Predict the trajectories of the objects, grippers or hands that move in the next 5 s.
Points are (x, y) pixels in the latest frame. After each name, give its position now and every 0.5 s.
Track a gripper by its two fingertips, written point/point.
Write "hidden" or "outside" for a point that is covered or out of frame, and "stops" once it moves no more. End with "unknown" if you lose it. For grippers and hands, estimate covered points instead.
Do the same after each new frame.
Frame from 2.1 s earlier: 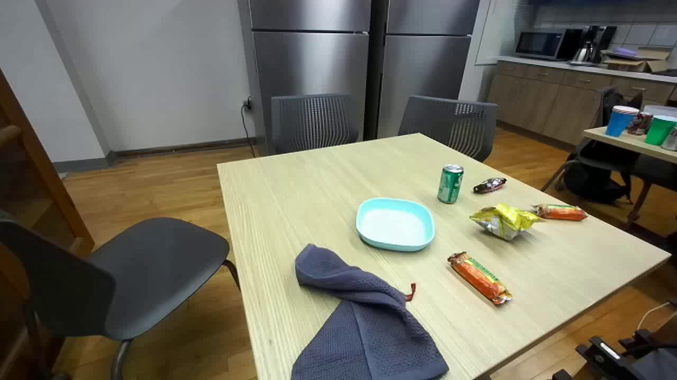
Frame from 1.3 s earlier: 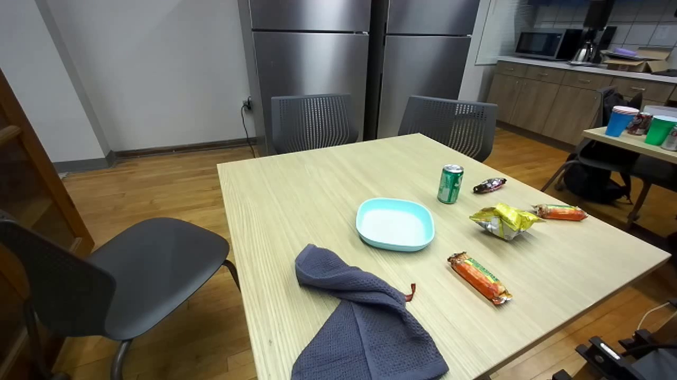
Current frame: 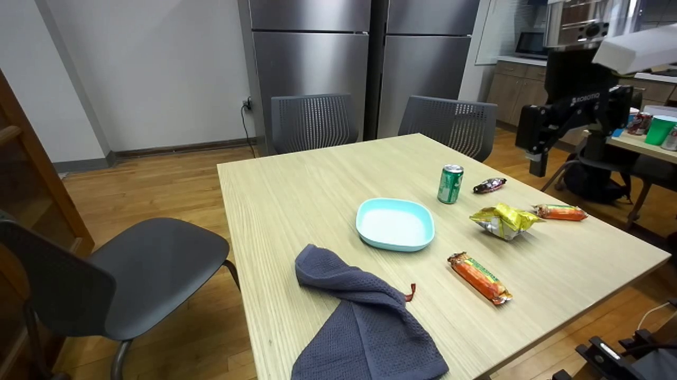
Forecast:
gripper: (587, 158)/(539, 174) (587, 156)/(539, 172) (557, 185)/(518, 206) (512, 213)/(482, 232) (488, 234)/(464, 257) (492, 253)/(470, 279) (491, 259)/(469, 284) (484, 258)/(461, 281) (483, 260)/(459, 283) (480, 263)/(461, 282) (475, 267)/(465, 278)

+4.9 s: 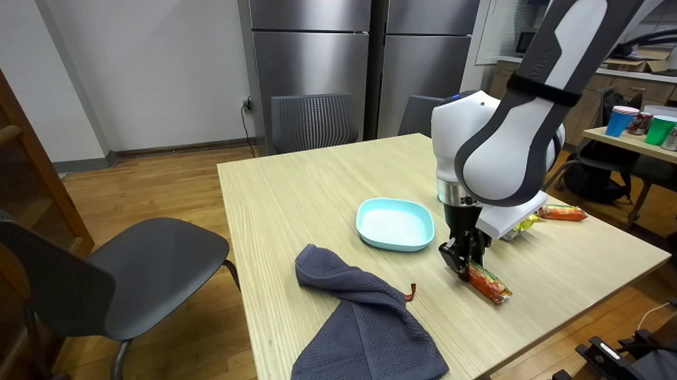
orange wrapped snack bar: (481, 278) (479, 271) (471, 245) (449, 233) (426, 220) (408, 212) (404, 223) stops
gripper: (475, 267)/(465, 278) (474, 264)/(463, 274) (468, 235)/(456, 244) (440, 202)/(428, 210) (417, 195)/(409, 205) (403, 206)/(399, 217) (401, 213)/(398, 225) (400, 195)/(393, 218) (425, 170)/(415, 192) (458, 151)/(441, 168) (485, 143)/(460, 150)

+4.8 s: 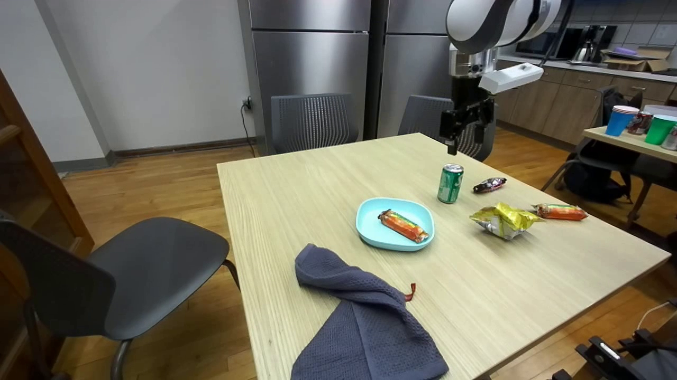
gripper: (476, 143)/(454, 155) (487, 143)/(459, 149) (486, 143)/(459, 149) (487, 143)/(456, 145) (508, 137)/(475, 131) (504, 147)/(472, 138) (503, 161)/(473, 151) (509, 173)/(478, 166) (510, 182)/(479, 175) (511, 190)/(480, 183) (510, 192)/(481, 186)

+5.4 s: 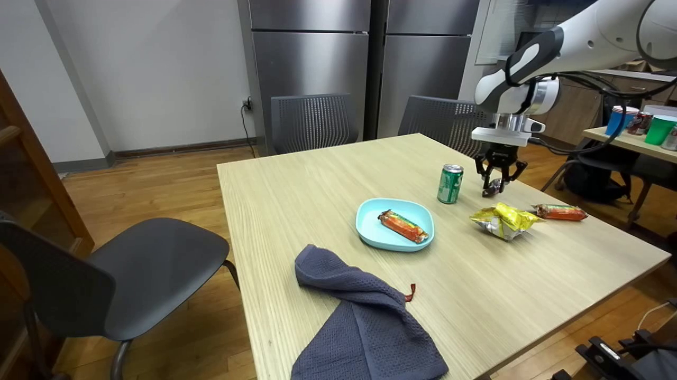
dark wrapped candy bar: (493, 187) (493, 178) (494, 170) (489, 146) (475, 136) (460, 135) (447, 150) (436, 164) (433, 176) (429, 187) (423, 196)
gripper: (502, 192)/(486, 189) (497, 191)/(490, 189) (494, 177)/(488, 176) (489, 149)/(483, 148) (480, 133)/(474, 133) (462, 136)/(456, 137) (446, 152)/(441, 155) (446, 166)/(443, 169) (449, 180)/(448, 184) (447, 191)/(446, 195) (434, 197)/(433, 201)

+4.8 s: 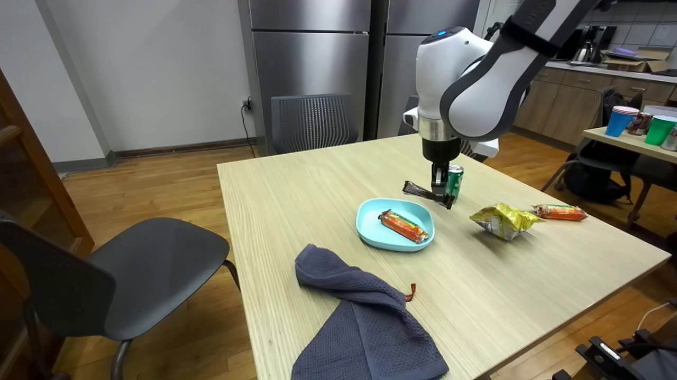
dark wrapped candy bar: (427, 194) (416, 199) (412, 205) (409, 209) (406, 214) stops
gripper: (440, 195)/(439, 200) (428, 200)/(428, 204) (423, 207)/(423, 211) (420, 210)/(419, 215) (428, 192)/(426, 208) (465, 157)/(458, 174) (495, 146)/(490, 160) (528, 144)/(525, 158) (527, 146)/(524, 159) (530, 152)/(528, 165) (553, 163)/(557, 178)

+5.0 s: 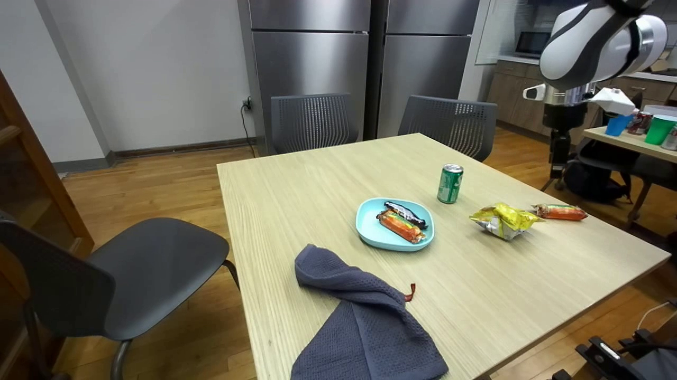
orange wrapped snack bar: (560, 212) (560, 212) (560, 212) (560, 212) (560, 212) (561, 213) (565, 199) (560, 177) (537, 164) (504, 164) (475, 170)
gripper: (553, 163)/(557, 178) (563, 182)/(574, 197) (557, 192)/(569, 207) (555, 203)/(567, 218) (554, 206)/(566, 221) (558, 212)/(564, 220) (563, 201)/(568, 208) (559, 177)/(561, 183) (539, 164)/(538, 170) (507, 163)/(504, 169) (474, 171)/(472, 177)

